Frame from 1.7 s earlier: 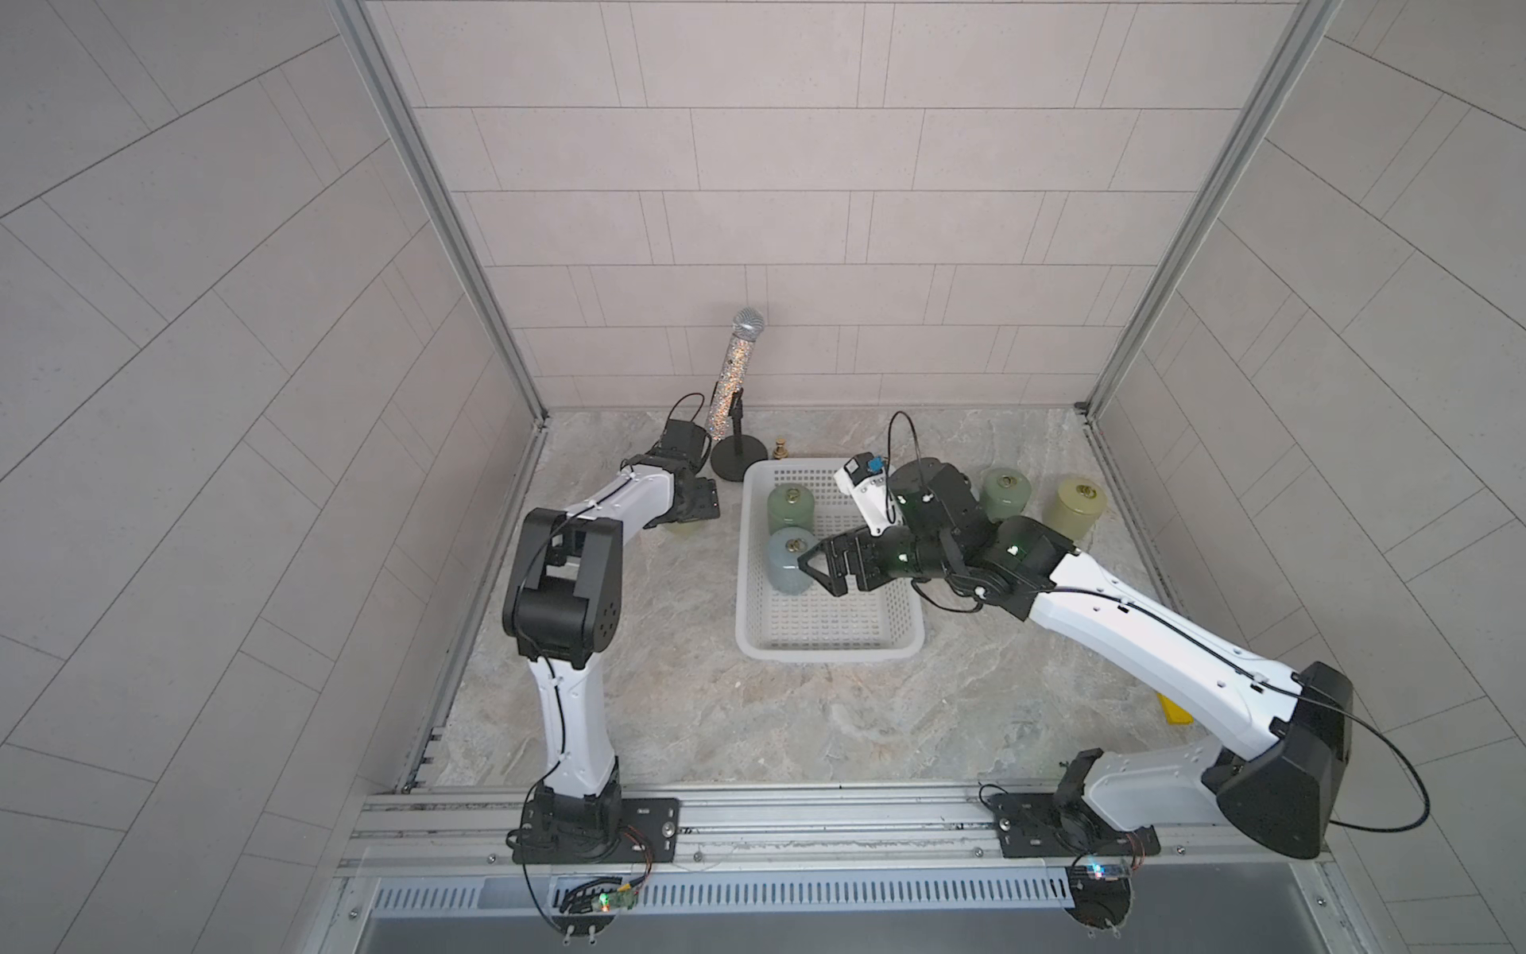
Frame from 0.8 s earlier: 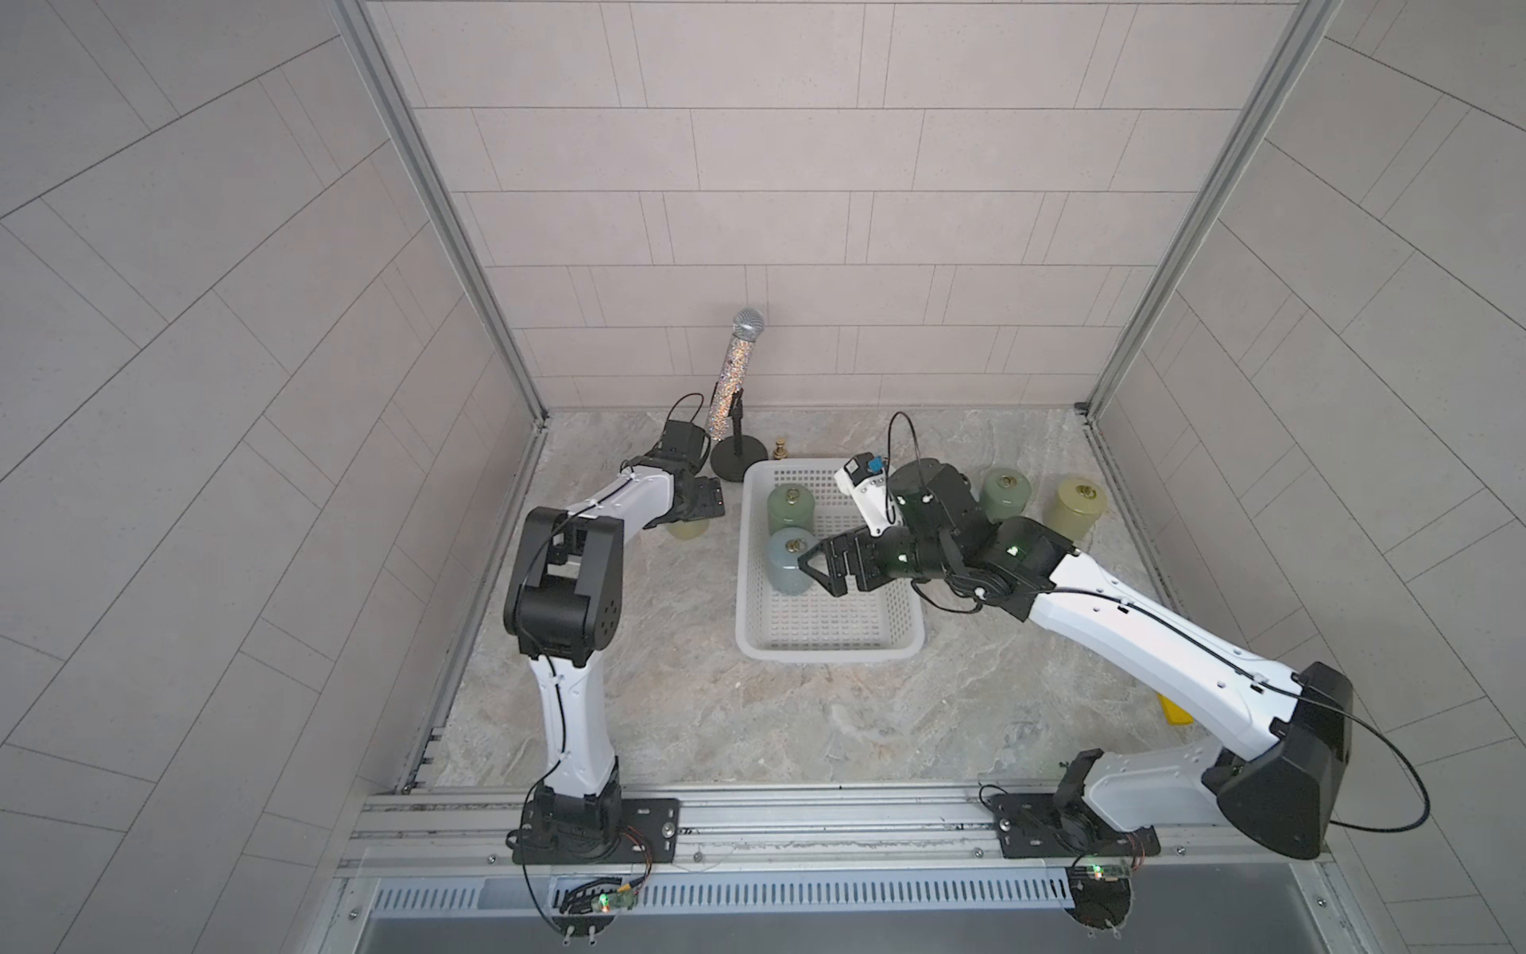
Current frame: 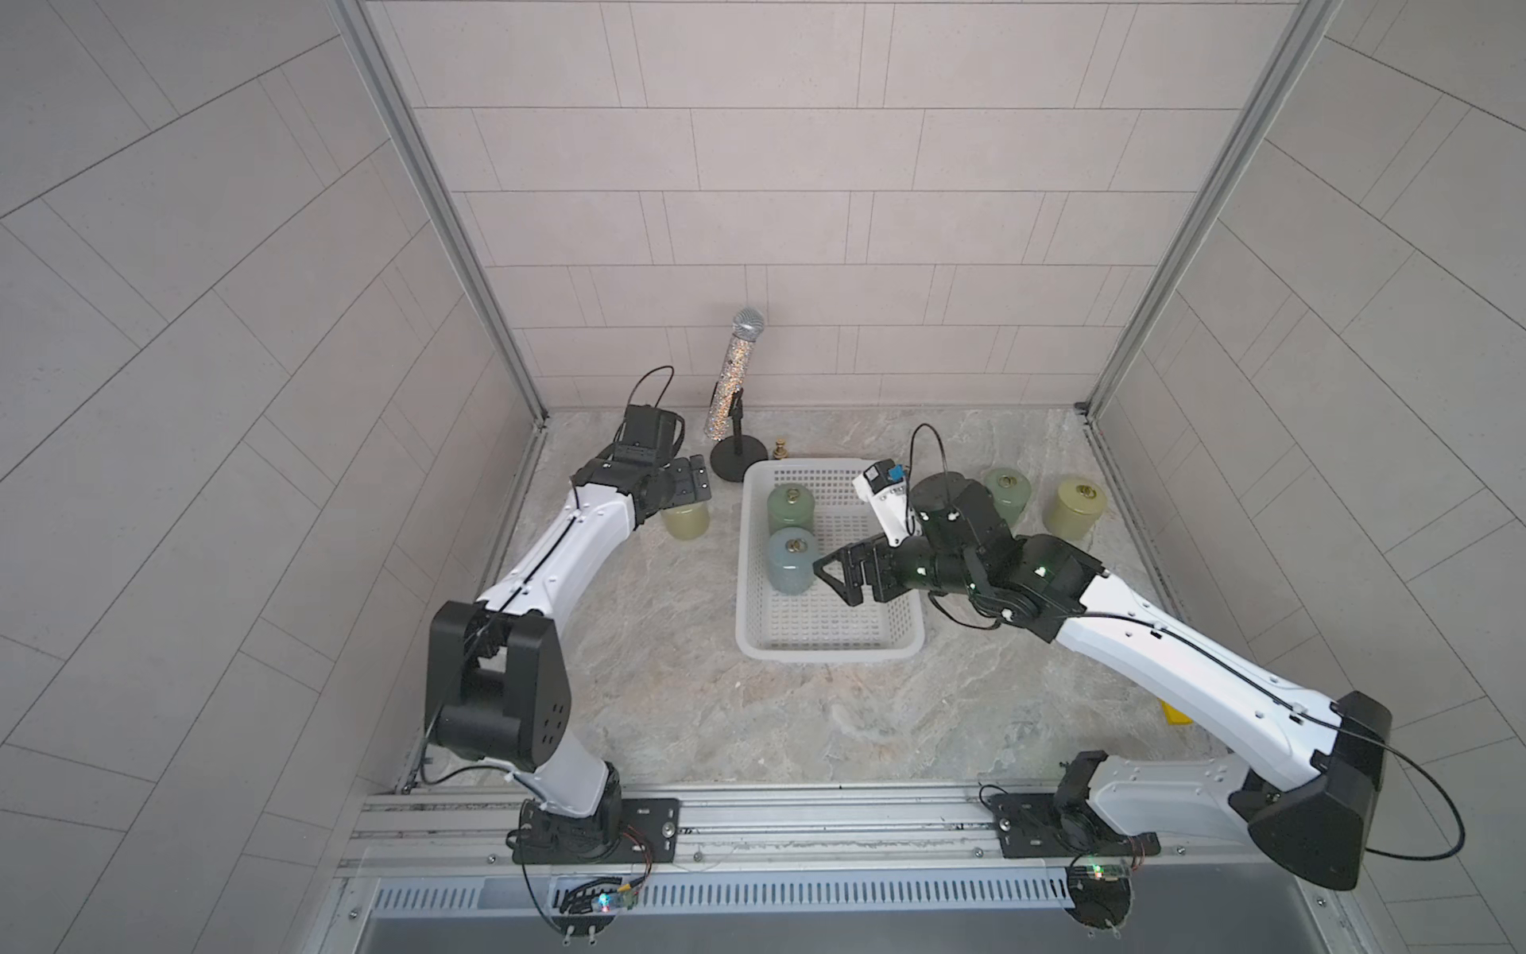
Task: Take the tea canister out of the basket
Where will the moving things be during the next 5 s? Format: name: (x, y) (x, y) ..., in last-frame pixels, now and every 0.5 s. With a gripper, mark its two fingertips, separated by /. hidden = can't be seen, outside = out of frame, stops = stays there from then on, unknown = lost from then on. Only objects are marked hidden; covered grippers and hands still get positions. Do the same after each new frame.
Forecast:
left gripper: (646, 496)/(706, 491) (732, 558)/(789, 563) (758, 576)/(817, 585) (764, 581)/(824, 592) (769, 580)/(827, 592) (776, 574)/(829, 586) (776, 571)/(828, 583) (776, 577)/(829, 589) (768, 574)/(821, 586) (715, 549)/(769, 558) (668, 556)/(721, 560)
right gripper: (813, 565)/(851, 603) (835, 573)/(873, 615) (847, 573)/(885, 620) (849, 574)/(887, 620) (847, 575)/(885, 622) (845, 577)/(883, 622) (843, 577)/(881, 622) (843, 576)/(881, 621) (856, 572)/(894, 620) (830, 581)/(870, 628) (808, 584)/(849, 629)

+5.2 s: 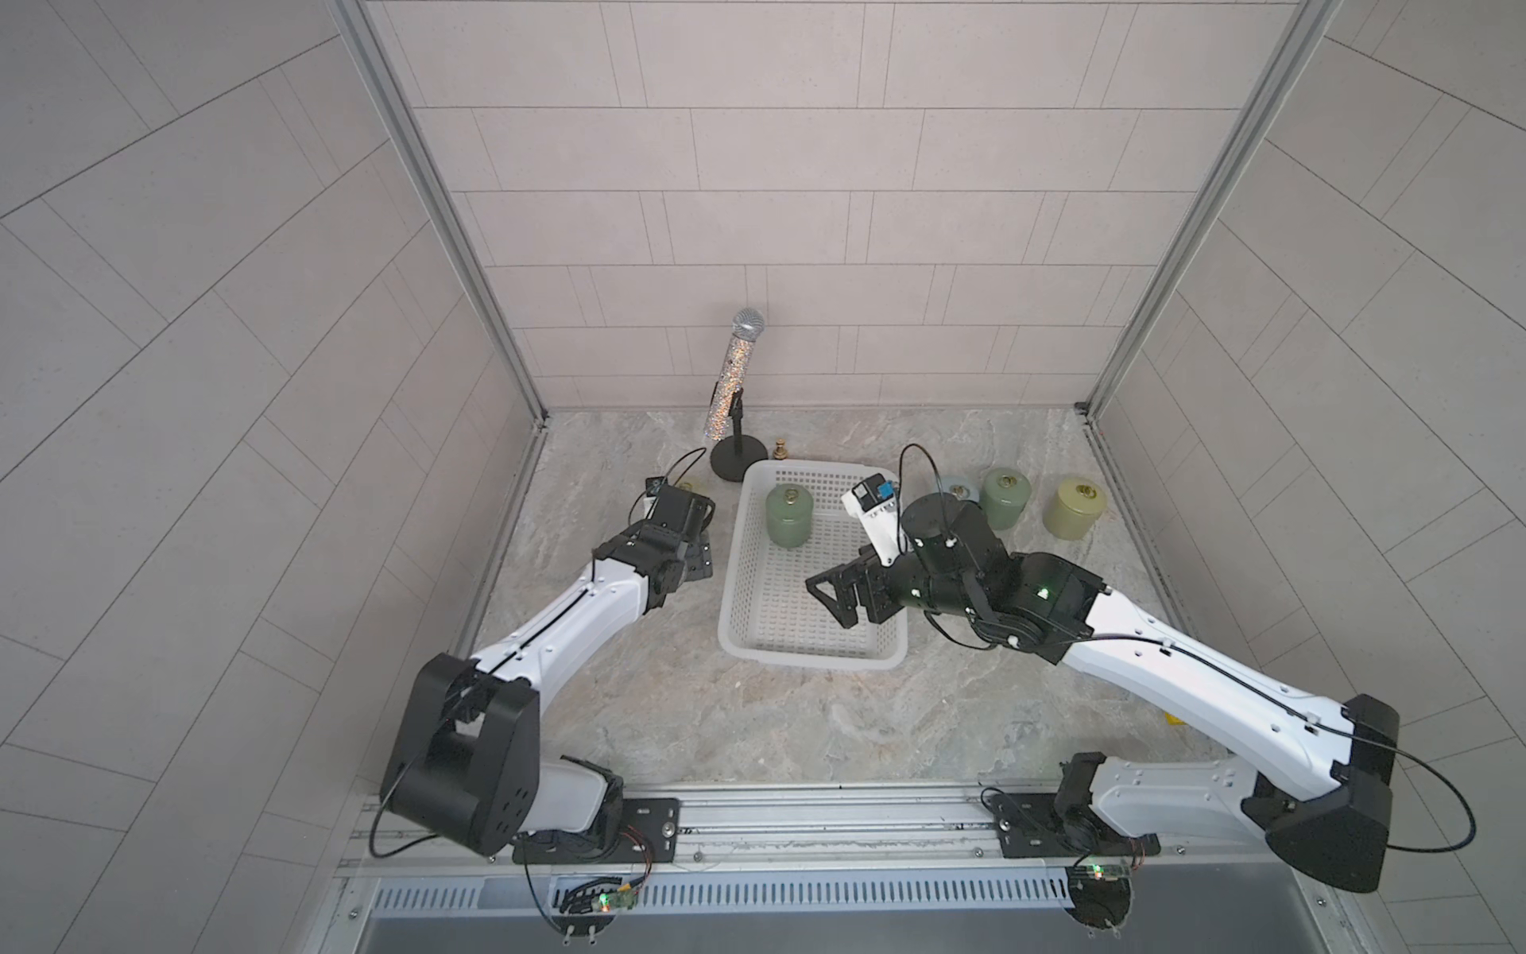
left gripper: (656, 565)/(708, 568) (660, 565)/(713, 565) (662, 566)/(718, 564) (660, 570)/(720, 569) (660, 569)/(721, 566) (657, 561)/(721, 556) (659, 544)/(723, 537) (739, 539)/(801, 543) (757, 535)/(817, 539) (765, 528)/(824, 532) (770, 525)/(827, 534)
right gripper: (806, 582)/(846, 627) (807, 583)/(848, 627) (808, 584)/(849, 627) (808, 585)/(850, 629) (808, 587)/(851, 632) (810, 585)/(852, 631) (817, 582)/(858, 629) (847, 575)/(883, 627) stops

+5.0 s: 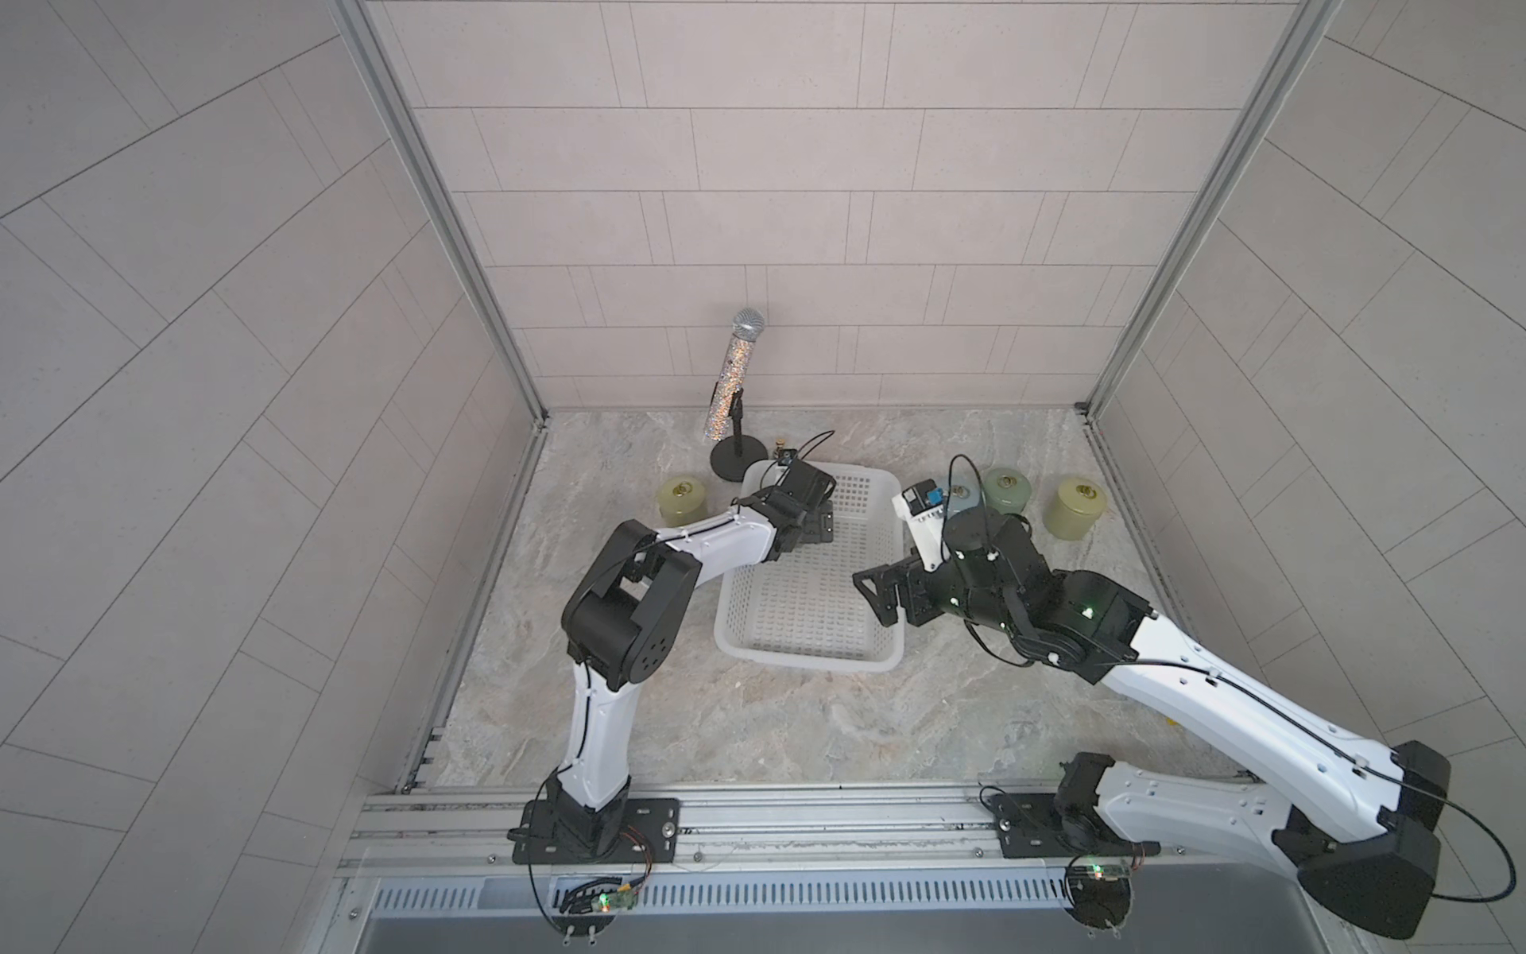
left gripper: (770, 525)/(827, 534) (771, 525)/(827, 534) (772, 525)/(827, 534) (773, 523)/(828, 532) (774, 520)/(829, 529) (771, 523)/(826, 532) (765, 519)/(819, 529) (738, 518)/(792, 527) (680, 562)/(734, 570) (650, 608)/(703, 618) (651, 629)/(704, 640)
right gripper: (851, 575)/(887, 625) (852, 574)/(887, 624) (853, 573)/(887, 623) (854, 572)/(887, 622) (854, 572)/(888, 622) (854, 572)/(889, 622) (853, 573)/(889, 623) (840, 578)/(879, 626) (804, 588)/(847, 631) (778, 597)/(823, 635) (780, 597)/(825, 636)

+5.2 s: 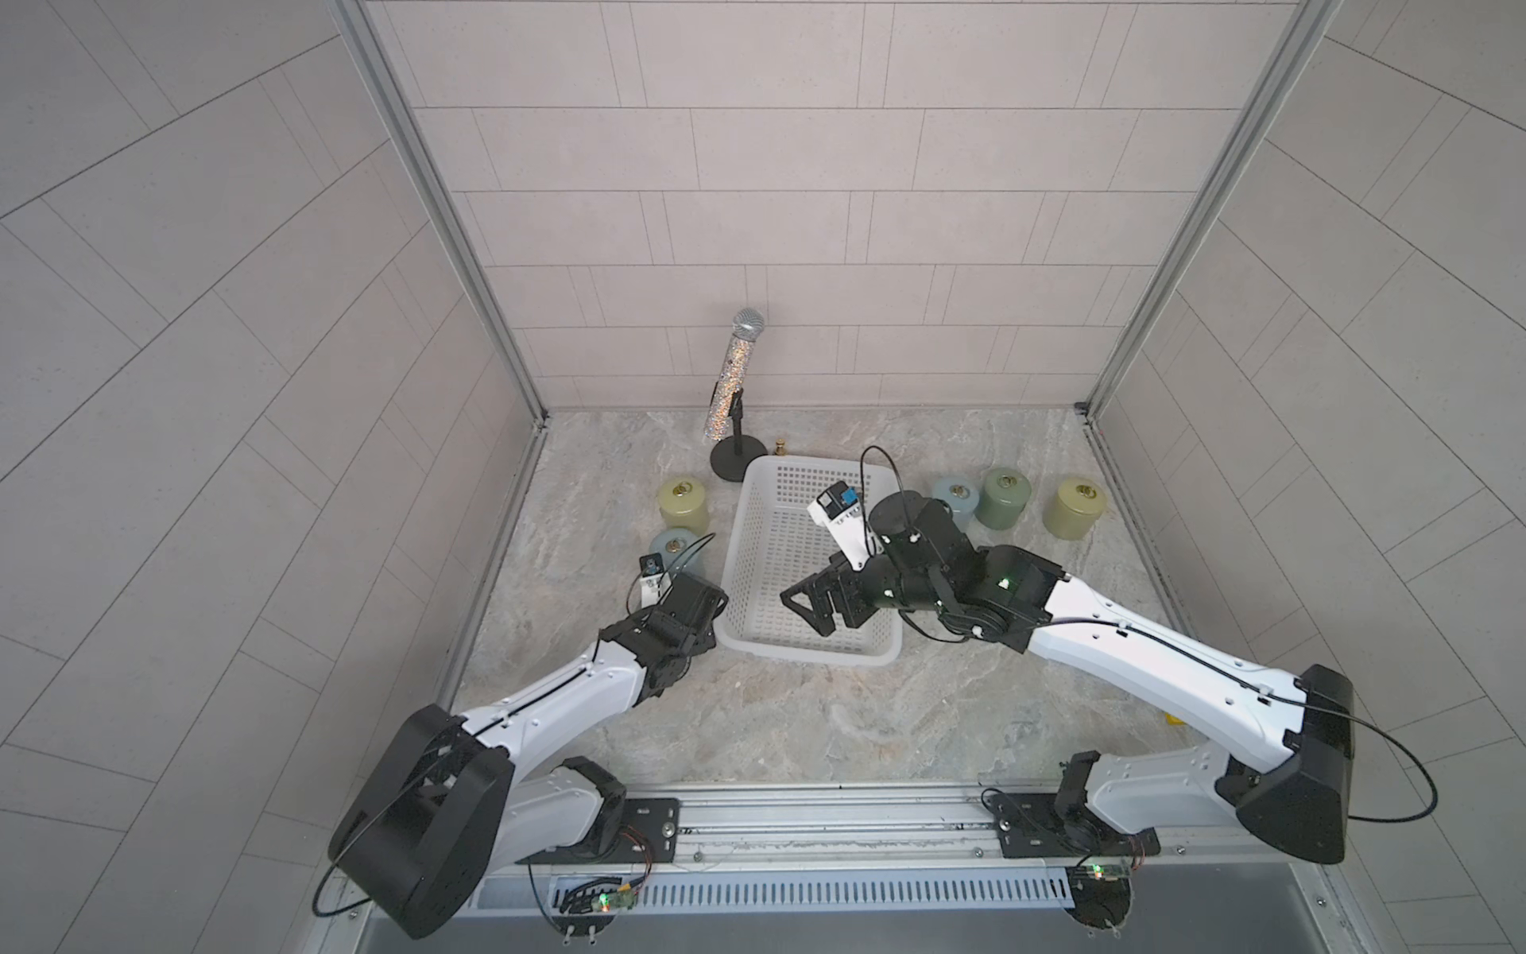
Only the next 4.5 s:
left gripper: (653, 632)/(708, 642) (650, 631)/(711, 640) (647, 623)/(713, 633) (611, 580)/(682, 591) (554, 534)/(621, 544) (545, 548)/(610, 548) (548, 562)/(619, 552) (559, 562)/(641, 545) stops
right gripper: (780, 594)/(825, 634) (781, 594)/(825, 634) (782, 594)/(825, 634) (811, 573)/(848, 616) (901, 523)/(914, 566) (971, 523)/(978, 563) (1009, 528)/(1015, 565) (1001, 532)/(1001, 568) stops

